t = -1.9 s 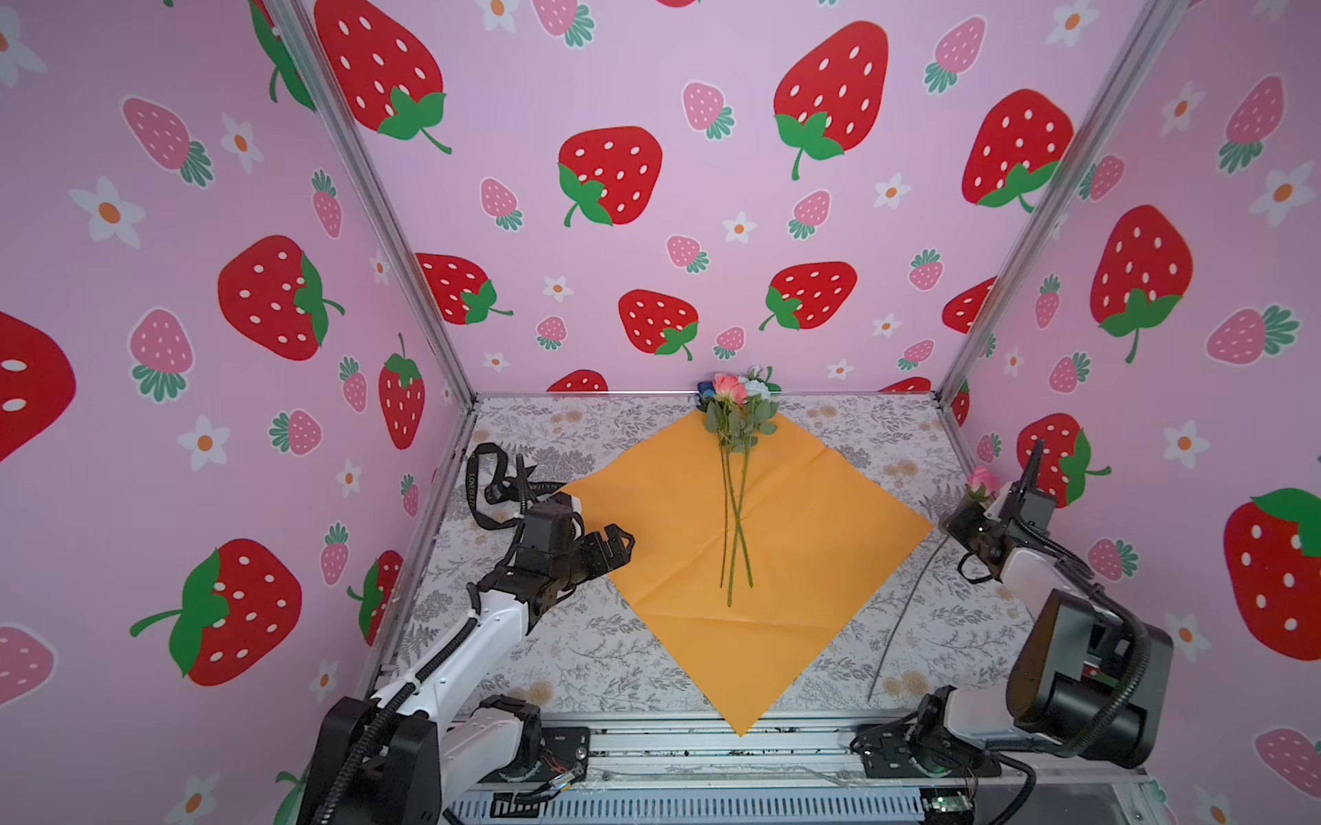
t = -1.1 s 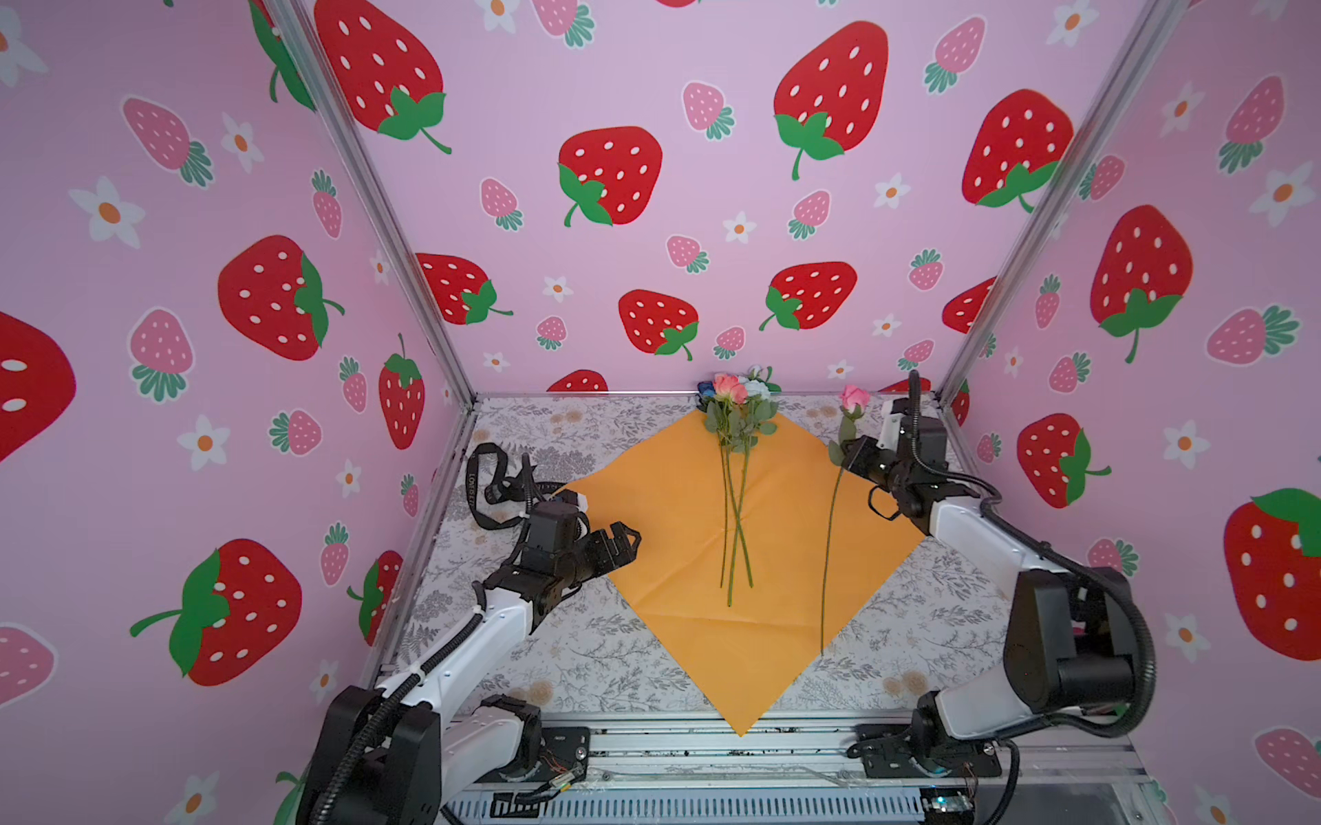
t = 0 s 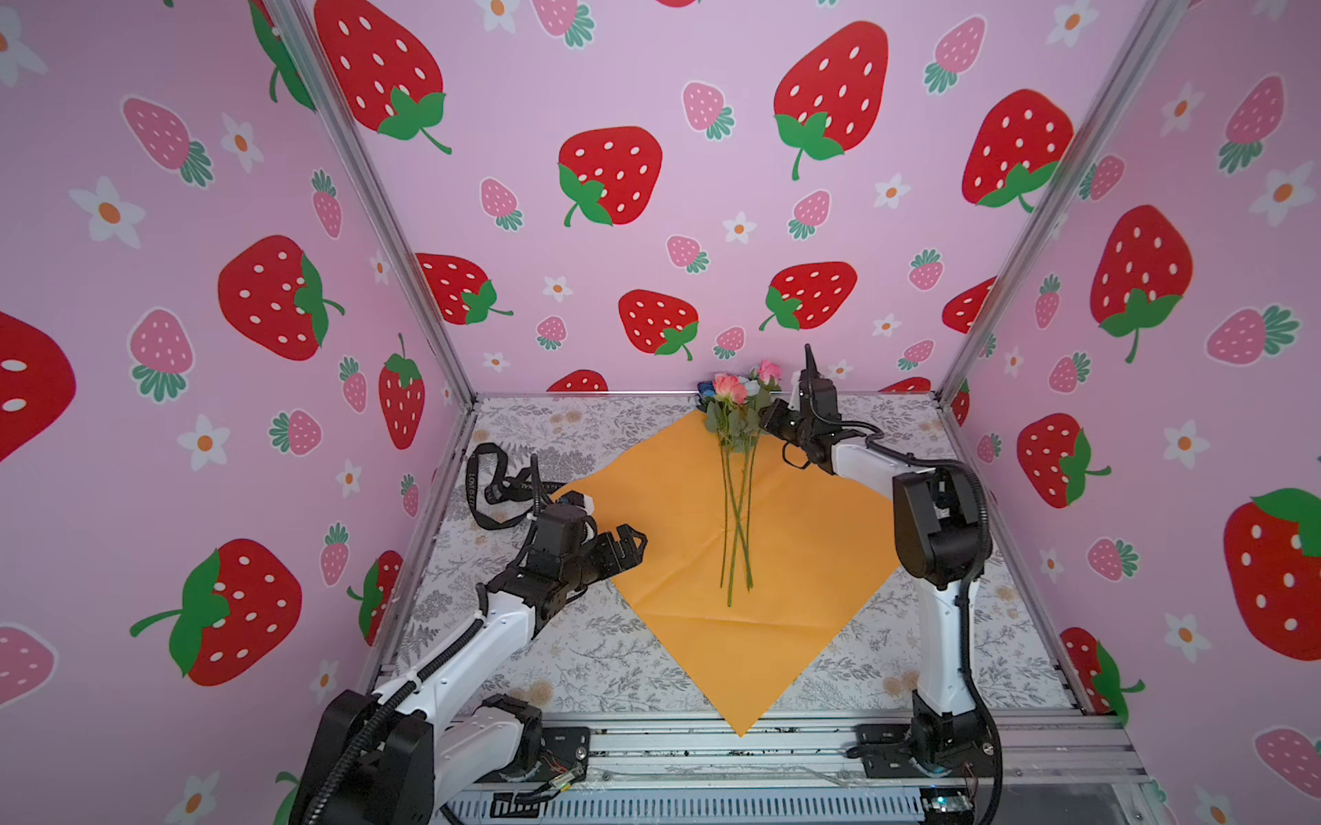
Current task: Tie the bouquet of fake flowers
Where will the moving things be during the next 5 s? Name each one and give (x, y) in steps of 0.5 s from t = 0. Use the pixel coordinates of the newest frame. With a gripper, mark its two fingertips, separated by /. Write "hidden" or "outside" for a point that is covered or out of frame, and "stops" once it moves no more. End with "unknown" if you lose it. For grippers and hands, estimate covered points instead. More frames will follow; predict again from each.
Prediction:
robot's left gripper: (605, 556)/(644, 539) (602, 555)/(642, 538) (601, 555)/(641, 538) (601, 556)/(641, 539) (602, 555)/(642, 538) (605, 573)/(644, 553) (626, 624)/(666, 603) (630, 634)/(673, 615) stops
robot's right gripper: (758, 410)/(758, 411) (748, 416)/(748, 417) (742, 422)/(744, 424) (735, 418)/(747, 424) (739, 416)/(759, 425) (767, 438)/(810, 447) (768, 520)/(820, 515) (731, 651)/(776, 621) (717, 724)/(752, 678) (726, 725)/(749, 692) (728, 721)/(738, 706)

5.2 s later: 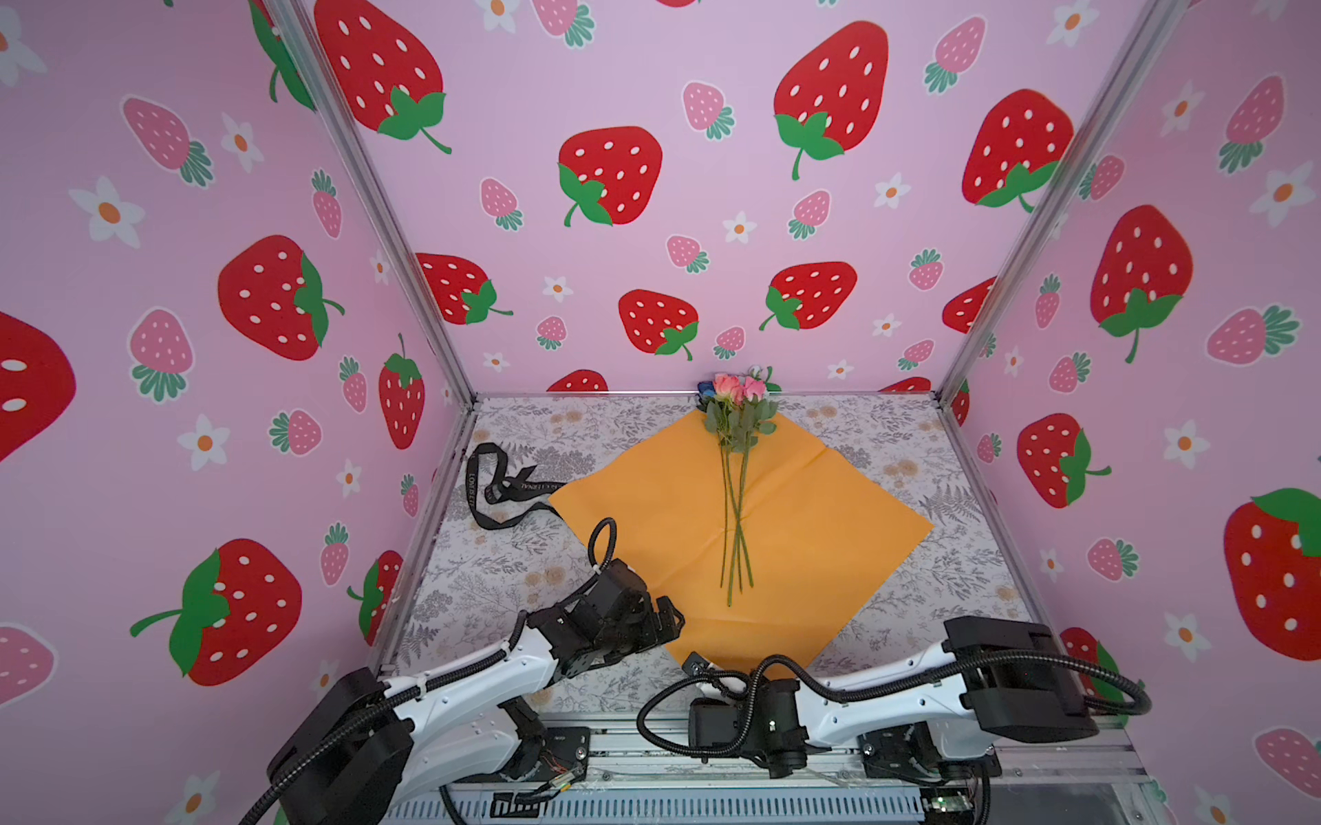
orange wrapping paper: (741, 547) (741, 547) (741, 546) (741, 536) (741, 522) stops
robot's left gripper: (640, 638)/(682, 620) (654, 638)/(693, 621) (674, 641)/(708, 623) (687, 628)/(721, 614) (704, 609)/(738, 596) (702, 590)/(734, 573) (702, 596)/(733, 575) (696, 596)/(729, 577) (671, 590)/(706, 577) (691, 602)/(714, 599) (687, 608)/(707, 604)
robot's right gripper: (729, 704)/(740, 691) (738, 680)/(750, 667) (737, 674)/(751, 661) (743, 628)/(771, 616) (773, 573)/(820, 569) (770, 571)/(821, 563) (758, 620)/(779, 609) (751, 605)/(770, 602) (753, 589)/(772, 588) (749, 590)/(767, 590) (765, 611)/(779, 611)

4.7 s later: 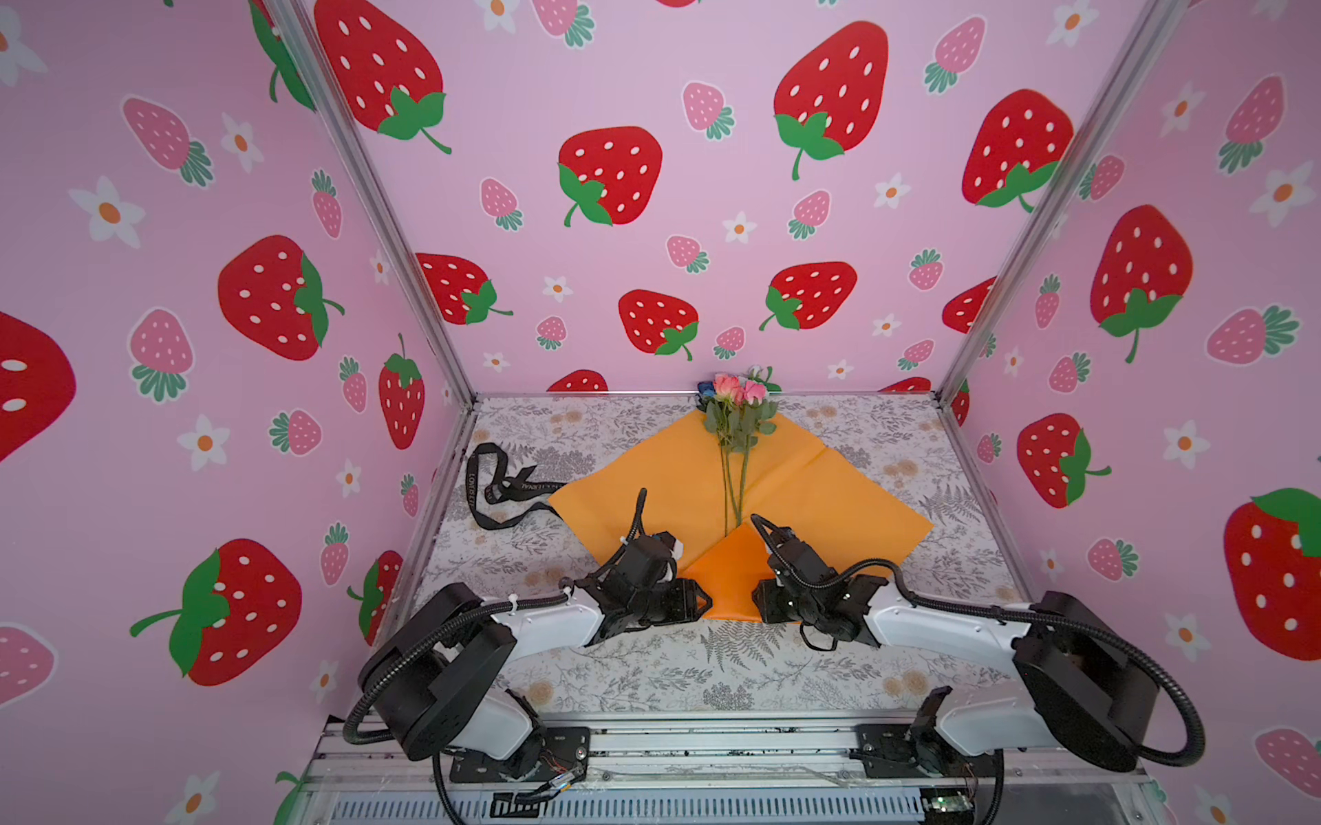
robot's left gripper: (691, 605)/(711, 602) (685, 609)/(705, 605) (681, 611)/(700, 606) (659, 611)/(681, 603) (609, 590)/(649, 571) (561, 583)/(598, 550) (549, 585)/(579, 547) (548, 573)/(578, 537) (552, 529)/(580, 500) (558, 523)/(584, 495) (573, 513)/(594, 488)
robot's right gripper: (753, 595)/(769, 595) (773, 612)/(787, 612) (803, 617)/(817, 621) (818, 618)/(835, 624) (816, 599)/(845, 607) (749, 566)/(793, 564) (690, 573)/(734, 554) (686, 573)/(719, 556) stops

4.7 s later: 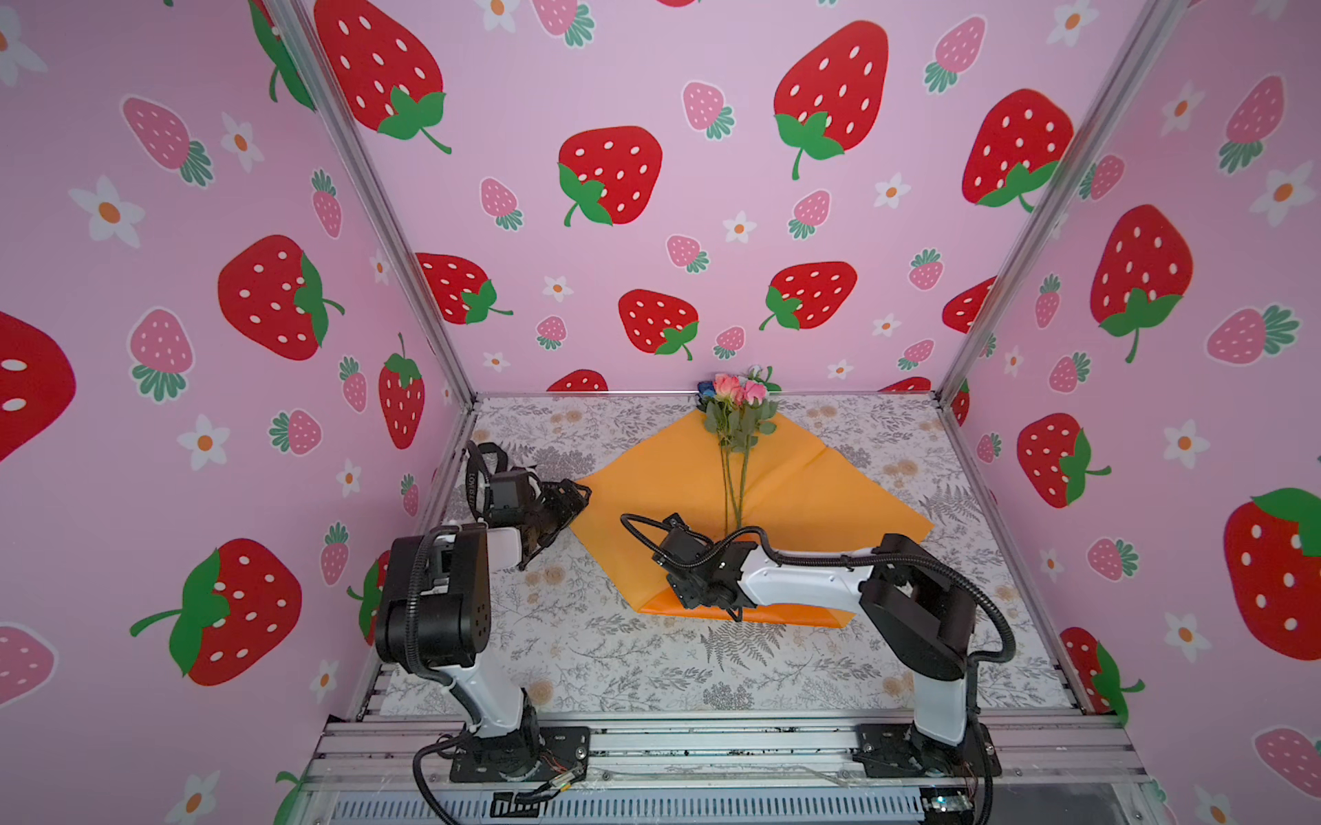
orange wrapping paper: (741, 516) (741, 516) (741, 516) (742, 515) (743, 514) (748, 514) (750, 514) (752, 514) (759, 514) (770, 514) (787, 516)
robot's left gripper: (564, 518)/(588, 492) (576, 508)/(596, 485) (581, 502)/(596, 484) (588, 523)/(604, 505) (610, 523)/(614, 519) (620, 503)/(621, 502) (623, 504)/(623, 504) (627, 503)/(627, 503) (638, 501)/(638, 501) (653, 471)/(653, 471) (700, 466)/(700, 466)
robot's right gripper: (681, 578)/(712, 561) (681, 567)/(712, 555) (683, 567)/(701, 560) (692, 584)/(706, 580) (690, 587)/(700, 584) (692, 596)/(699, 594) (705, 610)/(713, 609) (713, 608)/(720, 606) (704, 591)/(714, 586) (707, 585)/(720, 580) (730, 586)/(745, 583)

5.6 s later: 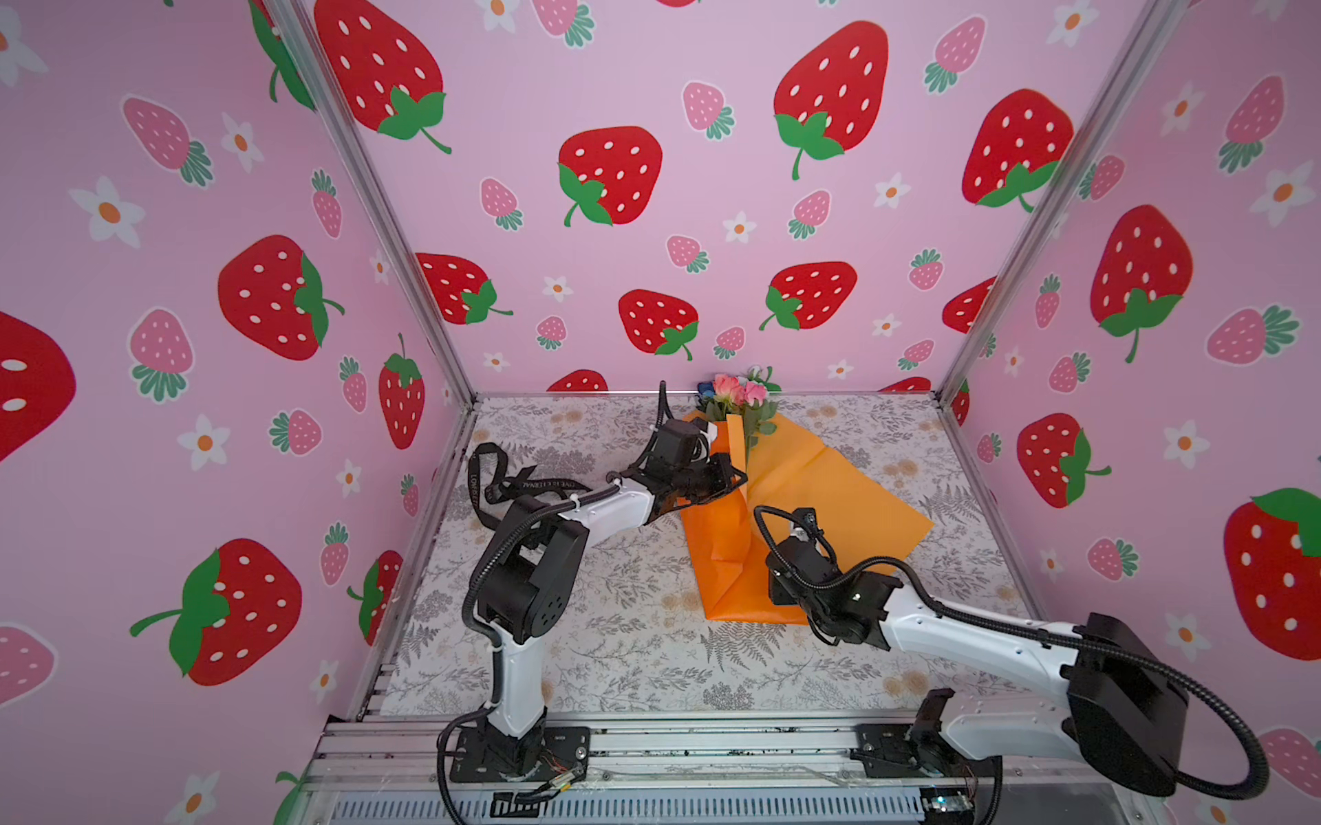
robot's left gripper: (747, 477)/(747, 477) (770, 494)/(770, 494) (760, 490)/(778, 483) (697, 480)/(710, 473) (689, 483)/(695, 480) (687, 470)/(691, 467) (675, 448)/(679, 445) (659, 440)/(665, 435) (685, 449)/(700, 443) (743, 531)/(758, 529) (754, 549)/(767, 547)
robot's right gripper: (771, 563)/(800, 565) (775, 556)/(812, 561) (760, 566)/(795, 567) (716, 571)/(736, 567) (698, 596)/(709, 592) (692, 601)/(702, 598) (690, 602)/(700, 599) (692, 589)/(708, 585) (757, 568)/(792, 574) (812, 587)/(855, 610) (816, 614)/(852, 646)

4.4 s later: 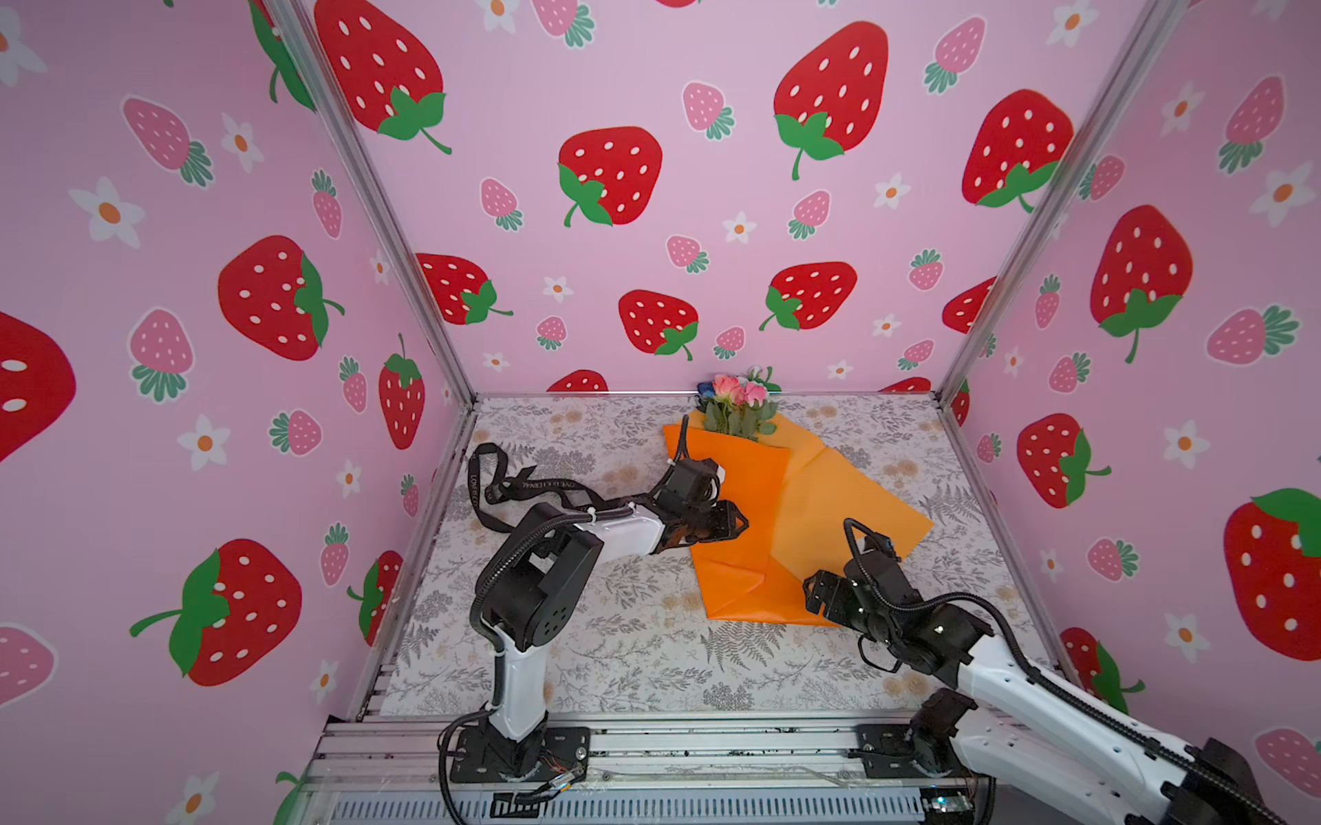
robot's left gripper: (733, 524)/(748, 522) (753, 549)/(766, 547) (755, 550)/(768, 547) (755, 550)/(768, 548) (759, 557)/(771, 555) (768, 589)/(781, 593) (764, 597)/(774, 600) stops
robot's right gripper: (806, 582)/(848, 603) (816, 608)/(854, 639) (807, 603)/(834, 637) (810, 591)/(834, 624) (829, 586)/(862, 621) (832, 583)/(865, 617) (824, 577)/(850, 610) (816, 573)/(842, 602) (808, 542)/(837, 560) (807, 517)/(831, 530) (819, 507)/(842, 517)

